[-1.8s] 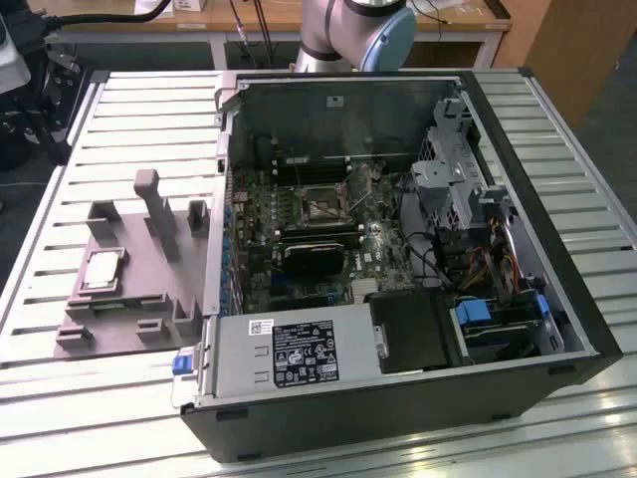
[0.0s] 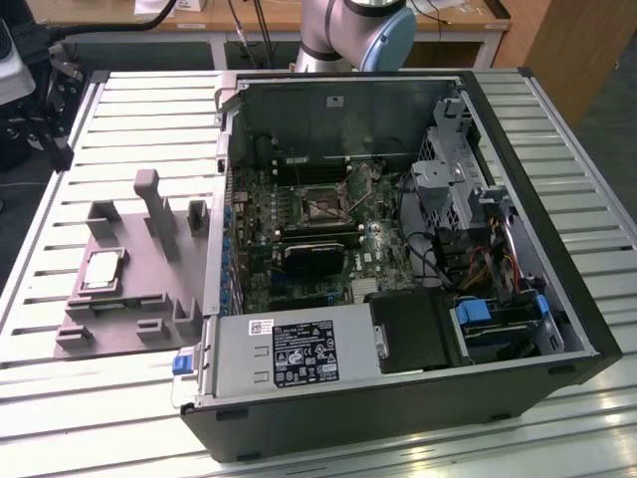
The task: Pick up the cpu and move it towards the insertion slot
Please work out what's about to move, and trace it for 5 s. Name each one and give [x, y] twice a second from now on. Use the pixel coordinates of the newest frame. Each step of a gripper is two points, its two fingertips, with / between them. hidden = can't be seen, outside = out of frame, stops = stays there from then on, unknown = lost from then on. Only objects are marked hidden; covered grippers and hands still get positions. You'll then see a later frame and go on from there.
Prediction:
gripper: [26, 178]/[26, 178] [29, 184]/[29, 184] [33, 190]/[32, 190] [35, 197]/[34, 197] [36, 204]/[36, 204] [36, 210]/[36, 210] [36, 216]/[36, 216] [35, 220]/[35, 220] [35, 225]/[35, 225] [36, 230]/[35, 230] [36, 234]/[35, 234]

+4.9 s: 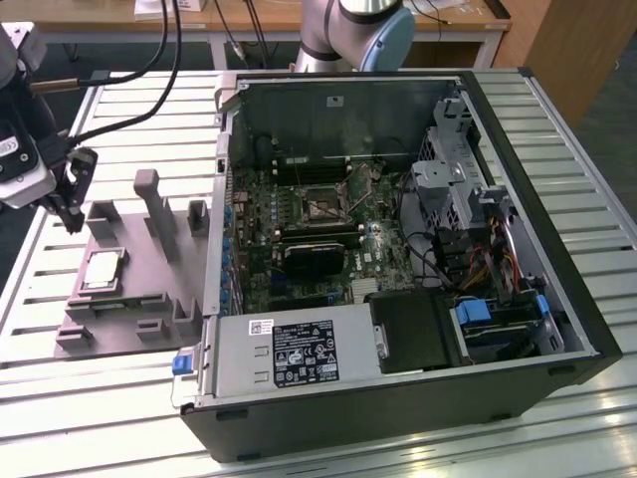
gripper: [36, 234]/[35, 234] [37, 238]/[37, 238] [40, 243]/[40, 243] [43, 248]/[43, 248] [46, 252]/[46, 252] [50, 257]/[49, 257] [53, 261]/[52, 261] [56, 266]/[55, 266] [58, 270]/[58, 270] stops

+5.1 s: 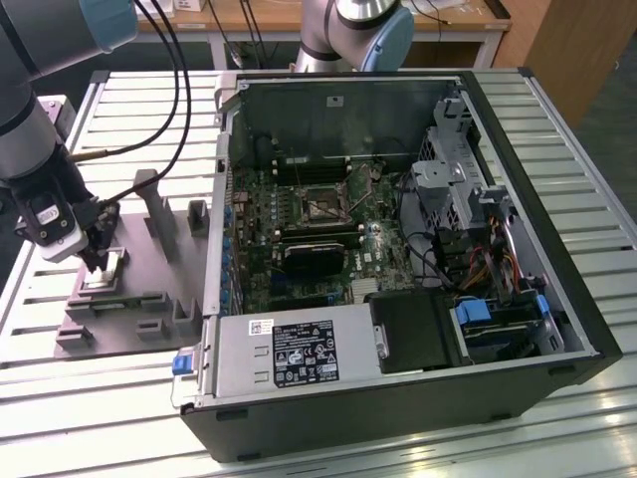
gripper: [61, 271]/[56, 271] [68, 270]/[49, 271] [74, 270]/[41, 271] [77, 270]/[39, 271] [78, 271]/[41, 272] [78, 273]/[41, 273] stops

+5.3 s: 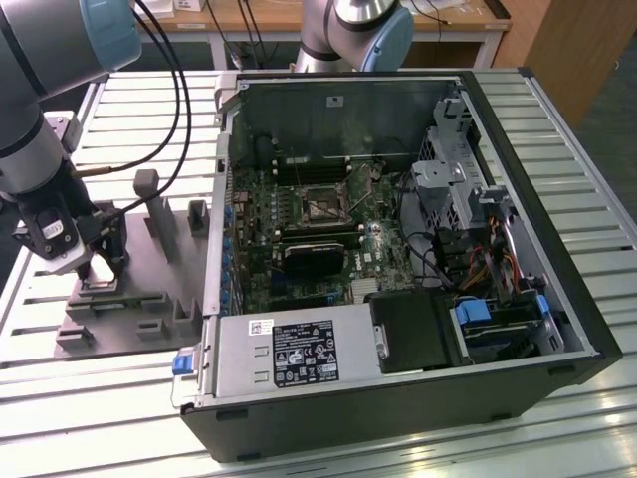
silver CPU chip: [102, 268] [102, 267] [100, 264] [97, 259] [92, 253] [88, 246] [84, 240] [79, 233] [75, 226] [70, 220] [65, 212]
gripper: [79, 277]/[44, 277] [78, 278]/[45, 278] [76, 274]/[43, 274] [72, 269]/[39, 269] [69, 263]/[35, 263] [65, 257]/[31, 257] [62, 251]/[26, 251] [58, 245]/[22, 245] [54, 238]/[17, 238] [50, 232]/[12, 232] [45, 224]/[7, 224]

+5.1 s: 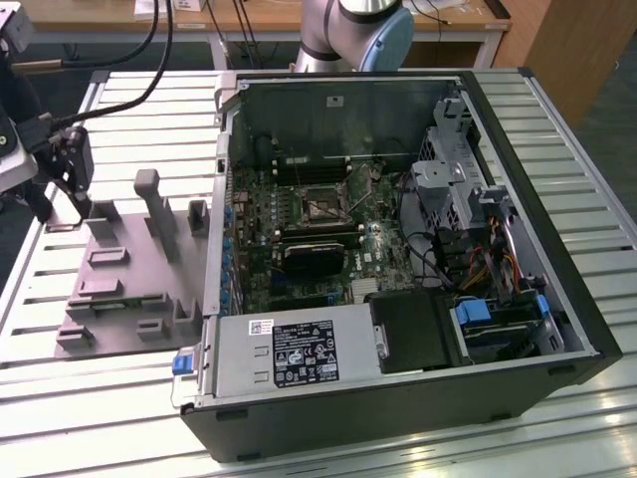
silver CPU chip: [64, 210] [58, 200] [51, 191] [45, 181] [38, 169] [31, 159] [26, 152] [25, 150] [32, 149] [41, 149] [52, 148]
gripper: [44, 223]/[6, 223] [39, 214]/outside [33, 205]/outside [27, 195]/outside [21, 185]/outside [16, 175]/outside [11, 168]/outside [11, 167]/outside [15, 167]/outside [26, 167]/outside [37, 168]/outside

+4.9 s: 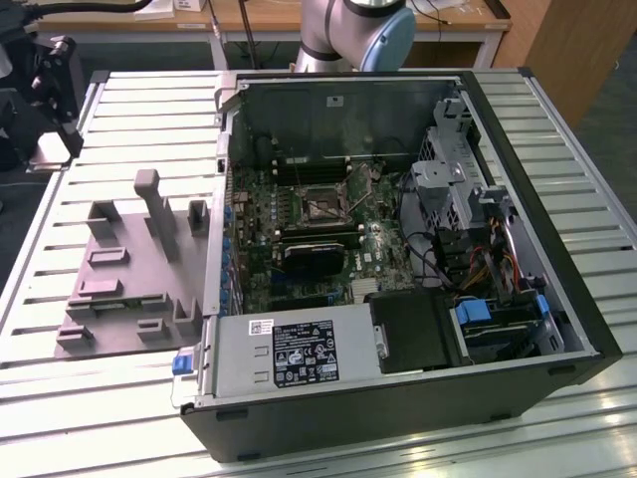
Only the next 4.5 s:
silver CPU chip: [51, 148] [59, 148] [70, 147] [81, 147] [90, 146] [103, 146] [116, 145] [130, 144] [144, 143] [157, 143]
gripper: [35, 168]/outside [46, 168]/[3, 168] [57, 168]/[14, 168] [69, 168]/[26, 168] [80, 168]/[37, 168] [93, 168]/[51, 168] [107, 169]/[64, 168] [122, 169]/[80, 169] [137, 169]/[95, 169] [153, 169]/[110, 169]

